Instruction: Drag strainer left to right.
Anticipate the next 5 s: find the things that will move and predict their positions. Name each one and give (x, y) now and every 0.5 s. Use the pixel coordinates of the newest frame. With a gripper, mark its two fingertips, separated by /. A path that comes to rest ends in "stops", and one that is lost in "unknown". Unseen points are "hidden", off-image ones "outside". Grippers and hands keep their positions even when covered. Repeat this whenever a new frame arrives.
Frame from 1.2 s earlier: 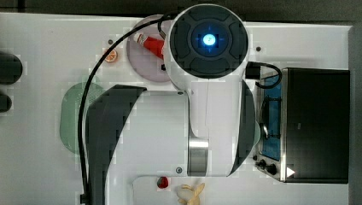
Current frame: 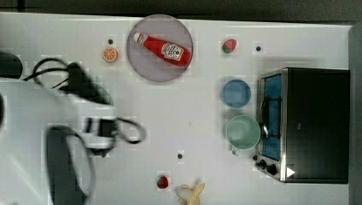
green oval strainer: (87, 119) (87, 119) (88, 120) (90, 122) (91, 124) (105, 123) (131, 123) (152, 122) (172, 122) (186, 121) (190, 121)
gripper: (105, 138)/(83, 108) (72, 157)/(68, 130) (76, 140)/(72, 115) (107, 142)/(107, 119) (105, 138)/(105, 115) (120, 132)/(122, 109) (148, 136)/(151, 114) (172, 133)/(174, 110) (185, 134)/(186, 111) (203, 134)/(204, 111) (204, 137)/(203, 114)

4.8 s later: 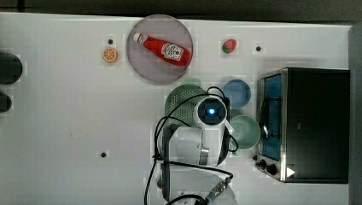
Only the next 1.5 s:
gripper: (205, 133)/(205, 111) (198, 136)/(191, 113) (207, 123)/(187, 94) (229, 134)/(201, 96)

